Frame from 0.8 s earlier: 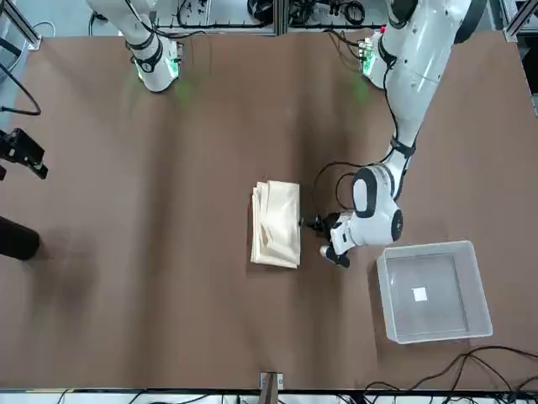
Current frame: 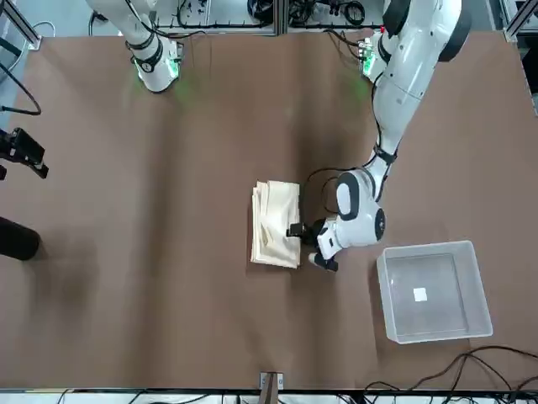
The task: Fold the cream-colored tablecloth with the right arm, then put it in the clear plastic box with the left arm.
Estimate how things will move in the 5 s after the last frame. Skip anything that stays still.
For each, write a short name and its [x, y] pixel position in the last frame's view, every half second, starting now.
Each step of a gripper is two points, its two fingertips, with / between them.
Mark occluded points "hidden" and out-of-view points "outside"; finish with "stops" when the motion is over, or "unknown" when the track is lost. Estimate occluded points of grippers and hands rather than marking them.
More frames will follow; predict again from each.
cream-colored tablecloth: [276, 224] [275, 224] [273, 224] [274, 225] [283, 224] [300, 222] [343, 211] [388, 209] [434, 221] [439, 240] [435, 257]
right gripper: [287, 232]/[290, 233] [280, 233]/[284, 234] [278, 236]/[281, 237] [284, 240]/[286, 240] [293, 239]/[294, 240] [308, 236]/[310, 237] [350, 225]/[352, 227] [393, 223]/[396, 224] [437, 232]/[440, 234] [440, 253]/[442, 255] [440, 274]/[442, 276]

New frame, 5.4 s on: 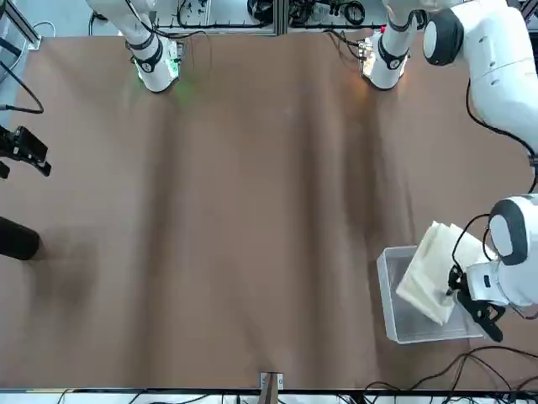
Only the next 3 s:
cream-colored tablecloth: [442, 272] [439, 290] [439, 303] [444, 302] stops
right gripper: [446, 292]/[449, 294] [440, 300]/[443, 301] [432, 300]/[435, 302] [437, 308]/[440, 300] [423, 265]/[449, 265] [426, 201]/[462, 202] [436, 154]/[474, 153]

